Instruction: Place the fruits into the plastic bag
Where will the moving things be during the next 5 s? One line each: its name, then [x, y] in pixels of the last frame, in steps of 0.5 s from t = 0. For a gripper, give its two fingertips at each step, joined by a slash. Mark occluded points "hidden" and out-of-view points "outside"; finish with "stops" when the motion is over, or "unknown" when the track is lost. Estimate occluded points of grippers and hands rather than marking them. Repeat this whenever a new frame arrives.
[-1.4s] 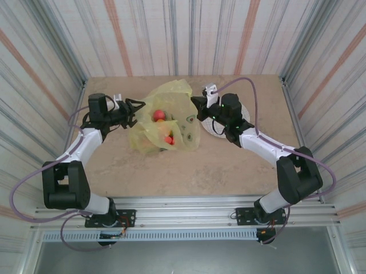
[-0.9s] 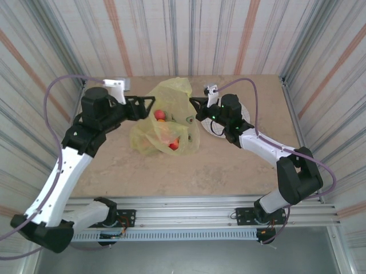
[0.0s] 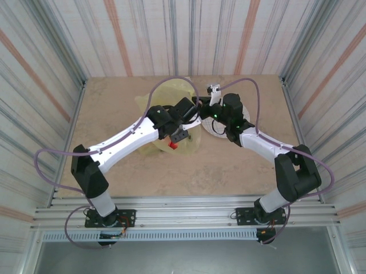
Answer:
yellow plastic bag: [169, 117] [166, 109] [166, 109] [168, 111] [168, 112] [172, 110] stops
orange fruit: hidden [157, 119] [163, 118] [169, 115] [166, 112] stops
robot's left gripper: [175, 125]/[179, 132] [171, 110]/[171, 110] [134, 88]/[134, 88] [135, 87]/[136, 87] [147, 100]/[150, 100] [132, 98]/[152, 101] [104, 120]/[126, 116] [95, 133]/[116, 126] [101, 134]/[121, 131] [106, 131]/[126, 129] [111, 130]/[129, 129]
robot's right gripper: [193, 99]/[193, 99] [195, 94]/[195, 94] [194, 61]/[194, 61] [189, 60]/[189, 60] [196, 73]/[196, 73] [205, 74]/[220, 73] [228, 99]/[250, 99] [247, 129]/[268, 133] [245, 131]/[265, 134] [244, 127]/[263, 129] [245, 126]/[263, 129]

